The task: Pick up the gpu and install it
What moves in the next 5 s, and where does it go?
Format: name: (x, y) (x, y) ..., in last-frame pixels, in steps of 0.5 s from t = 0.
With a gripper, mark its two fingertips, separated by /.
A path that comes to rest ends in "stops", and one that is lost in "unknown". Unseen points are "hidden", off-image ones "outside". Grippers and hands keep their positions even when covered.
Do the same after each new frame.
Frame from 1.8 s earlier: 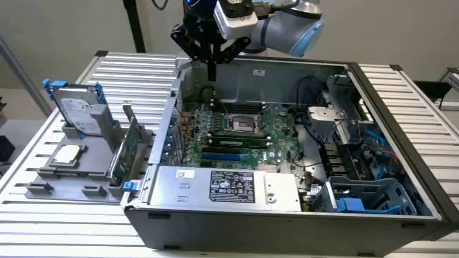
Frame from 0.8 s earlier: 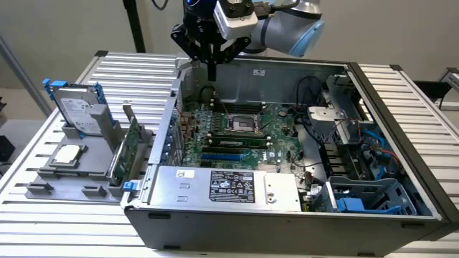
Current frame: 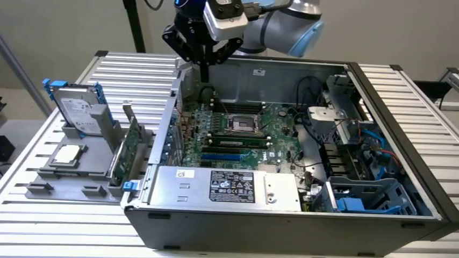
gripper: (204, 80)/(204, 80) (192, 82)/(191, 82) (179, 85)/(178, 85) (166, 88)/(165, 88) (153, 91)/(153, 91) (141, 94)/(141, 94) (129, 97)/(129, 97) (117, 100)/(117, 100) (106, 101)/(105, 101) (101, 102)/(101, 102) (101, 102)/(101, 102)

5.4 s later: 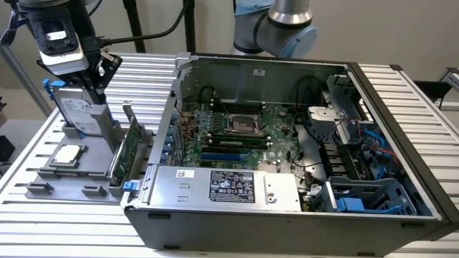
gripper: (101, 102)/(101, 102) (102, 102)/(101, 102) (108, 102)/(94, 101) (111, 102)/(91, 101) (112, 106)/(92, 105) (115, 110)/(94, 109) (118, 114)/(98, 113) (120, 118)/(101, 117) (121, 122)/(102, 121) (123, 125)/(103, 124) (124, 129)/(105, 128)

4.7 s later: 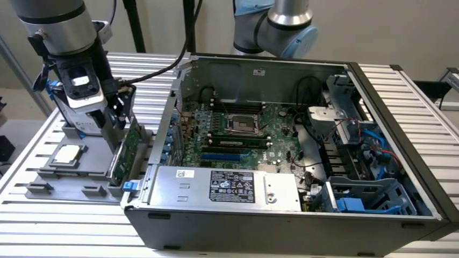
gripper: (123, 127)/(104, 126) (124, 130)/(105, 129) (125, 134)/(106, 132) (126, 137)/(108, 136) (127, 141)/(109, 140) (128, 144)/(110, 143) (130, 147)/(113, 146) (131, 149)/(113, 148) stops

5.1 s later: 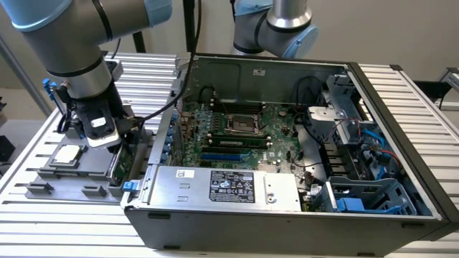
gripper: (132, 151)/(114, 150) (132, 151)/(115, 150) (130, 151)/(117, 151) (128, 151)/(119, 151) (128, 151)/(119, 151) (128, 152)/(119, 151) (128, 152)/(119, 151) (128, 151)/(119, 151) (127, 149)/(119, 149) (126, 146)/(117, 146) (125, 144)/(116, 143)

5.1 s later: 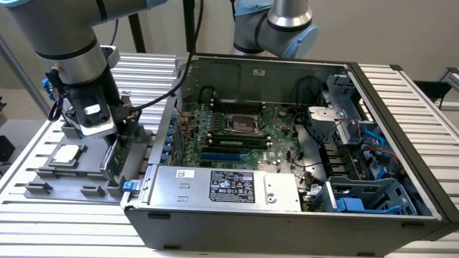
green graphics card: (120, 143) (117, 138) (113, 133) (110, 127) (109, 121) (109, 112) (114, 105) (122, 97) (132, 92) (144, 89) (157, 89)
gripper: (124, 143)/(116, 143) (123, 139)/(114, 139) (120, 132)/(111, 131) (117, 124)/(108, 123) (115, 115)/(105, 115) (116, 106)/(105, 106) (121, 98)/(110, 97) (129, 89)/(119, 88) (140, 81)/(129, 80) (152, 77)/(140, 76) (165, 78)/(154, 76)

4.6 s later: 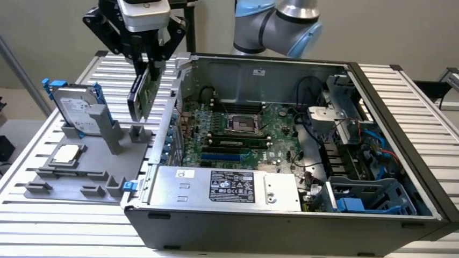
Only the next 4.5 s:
green graphics card: (146, 88) (160, 89) (174, 89) (189, 88) (203, 88) (217, 87) (232, 88) (242, 93) (252, 96) (260, 99)
gripper: (154, 77)/(143, 76) (168, 78)/(157, 76) (182, 78)/(170, 77) (196, 79)/(184, 77) (210, 80)/(198, 79) (223, 82)/(212, 81) (236, 84)/(226, 83) (246, 88)/(236, 87) (256, 92)/(246, 91) (264, 93)/(254, 92)

